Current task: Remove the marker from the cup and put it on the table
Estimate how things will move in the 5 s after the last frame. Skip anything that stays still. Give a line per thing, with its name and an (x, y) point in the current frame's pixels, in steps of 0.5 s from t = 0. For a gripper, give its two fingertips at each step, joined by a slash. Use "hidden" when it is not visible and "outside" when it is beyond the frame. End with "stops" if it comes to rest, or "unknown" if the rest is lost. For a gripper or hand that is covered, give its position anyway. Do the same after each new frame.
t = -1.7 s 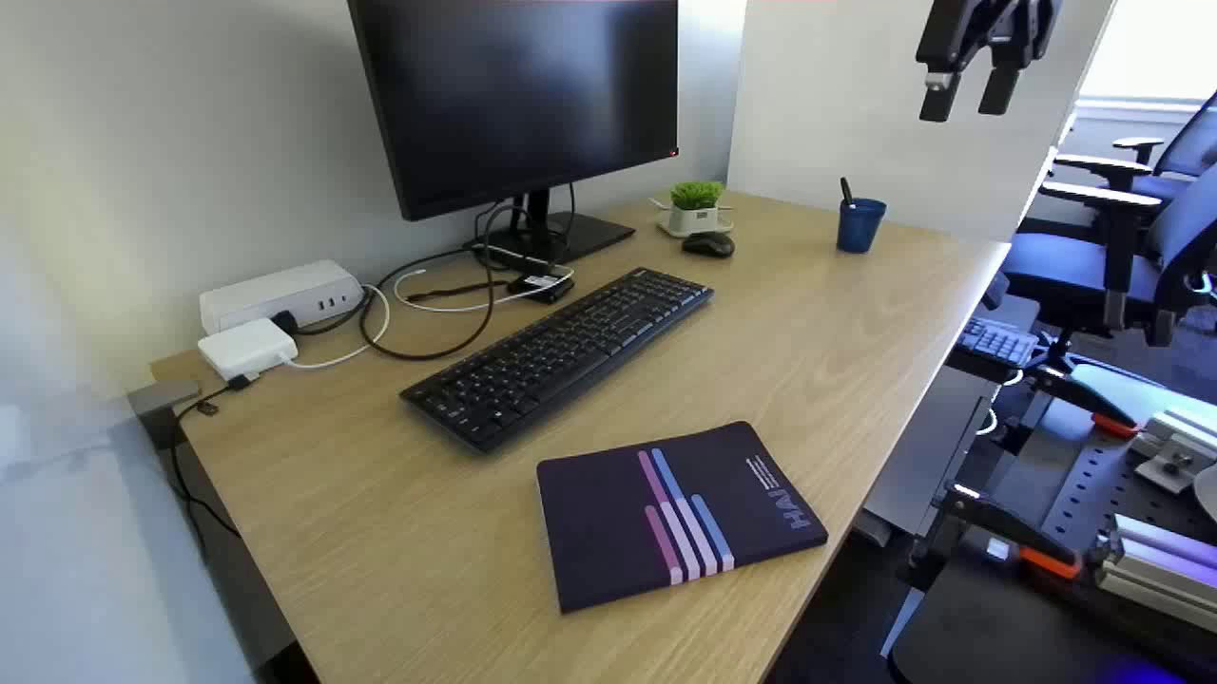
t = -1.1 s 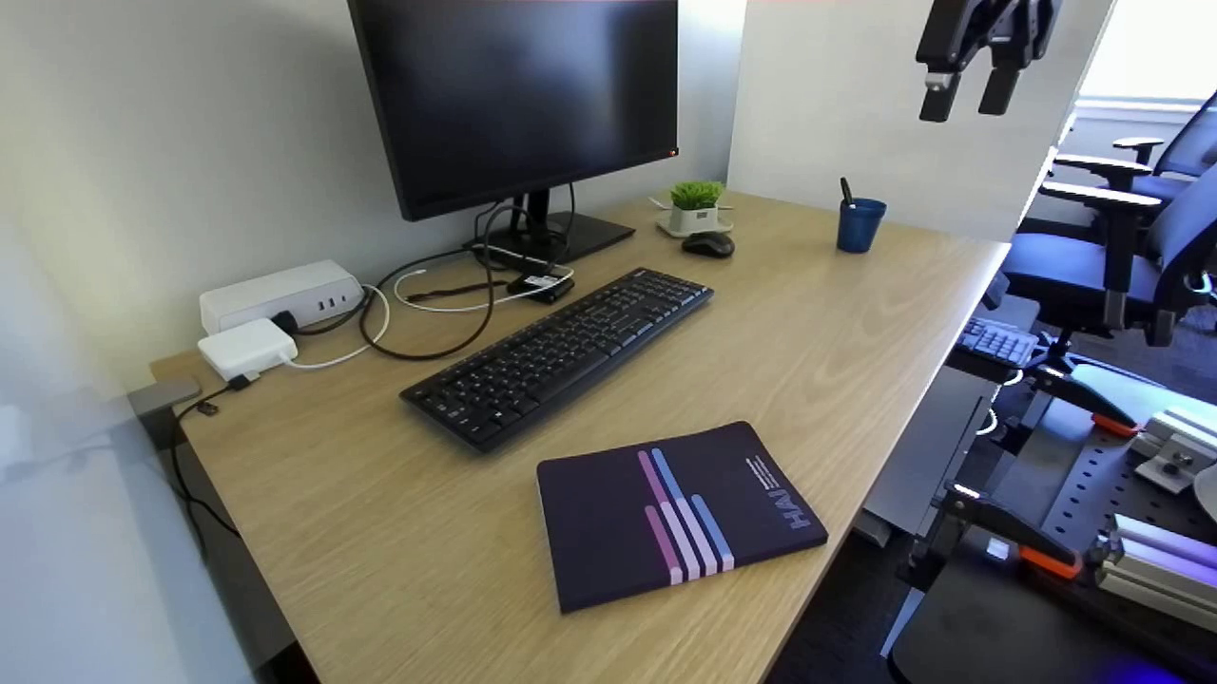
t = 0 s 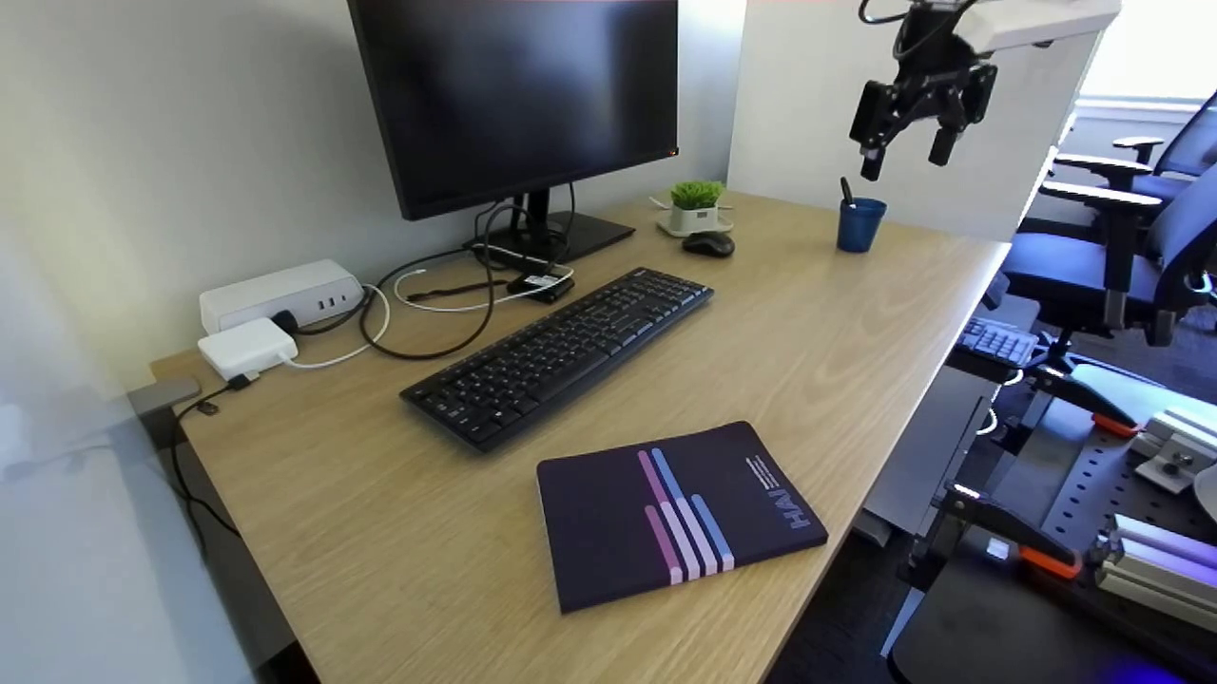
gripper: (932, 160)/(871, 175) (937, 143)/(869, 163) (918, 139)/(852, 159) (907, 153)/(847, 174) (893, 163)/(837, 187) (890, 173)/(837, 197) (883, 182)/(832, 204) stops

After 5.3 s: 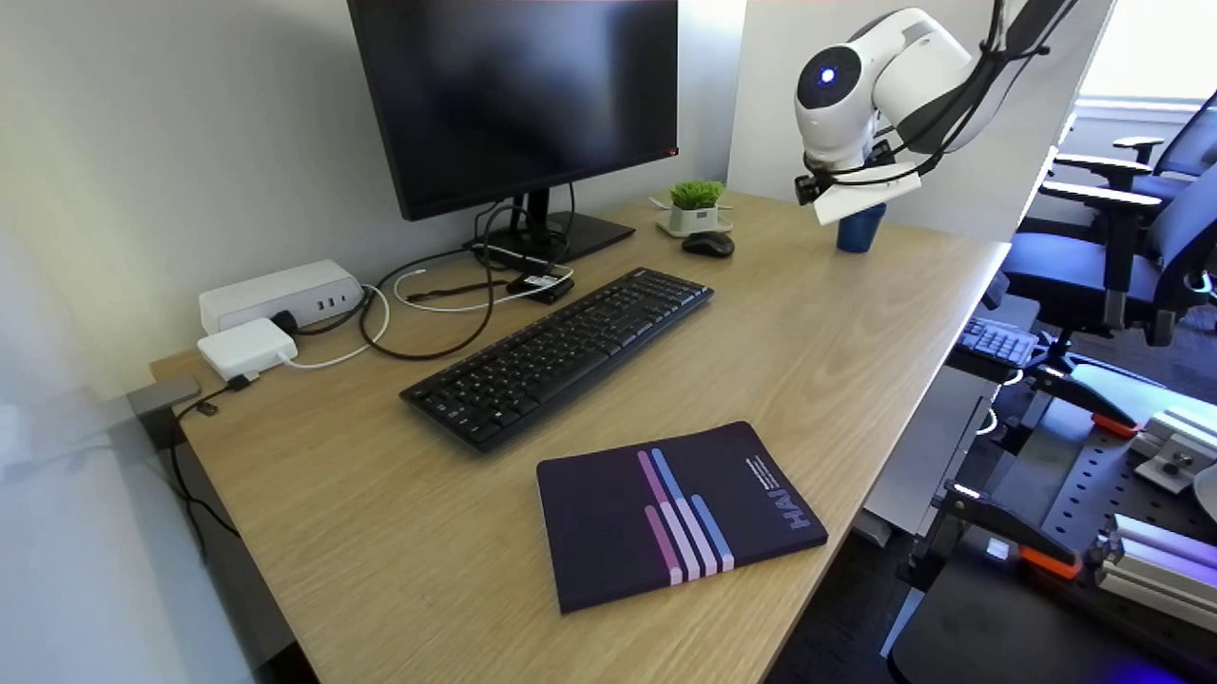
white marker with black cap: hidden hidden hidden hidden hidden hidden (865, 162) (848, 163) (847, 203) (841, 228) (830, 239)
gripper: (871, 182)/(820, 204) (875, 177)/(825, 199) (873, 183)/(830, 201) (857, 191)/(840, 198) (856, 185)/(848, 188) (867, 157)/(858, 160) (871, 131)/(862, 134) (828, 127)/(821, 130) (820, 183)/(813, 186) (811, 213)/(806, 217) (790, 235)/(786, 240)

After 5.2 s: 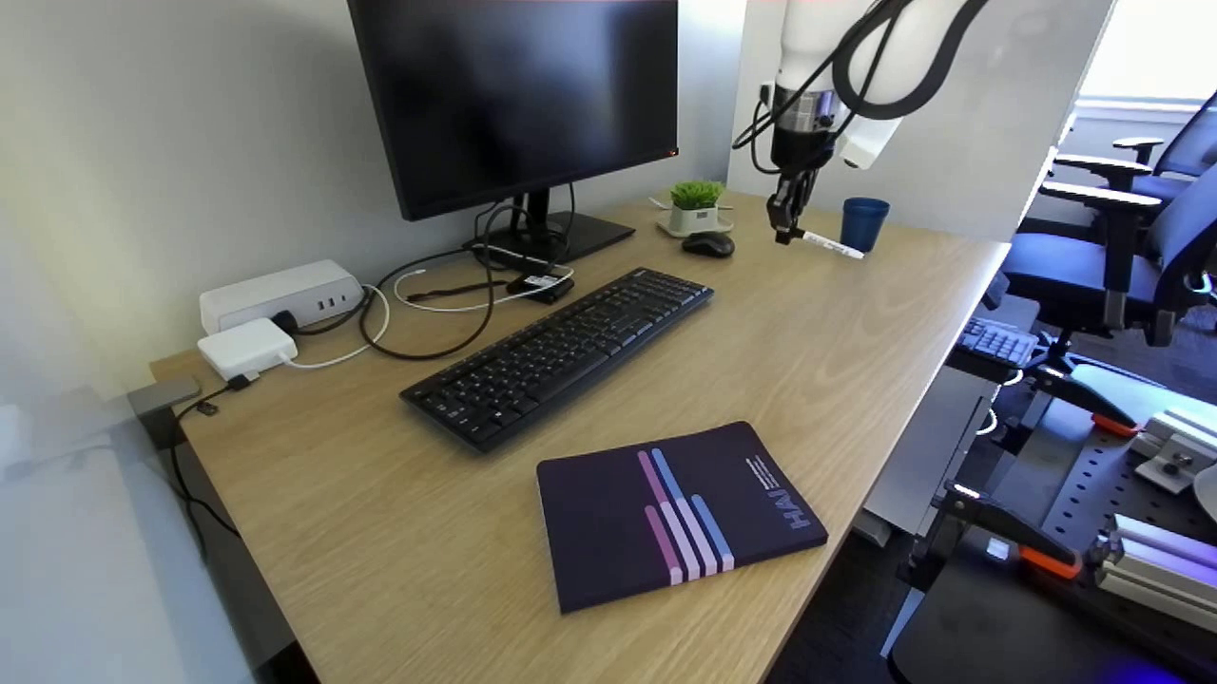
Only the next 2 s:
white marker with black cap: (825, 243) (804, 272) (776, 300) stops
gripper: (786, 235)/(783, 240) (767, 273)/(764, 278) (758, 278)/(746, 291) (764, 252)/(736, 278) (771, 210)/(739, 237)

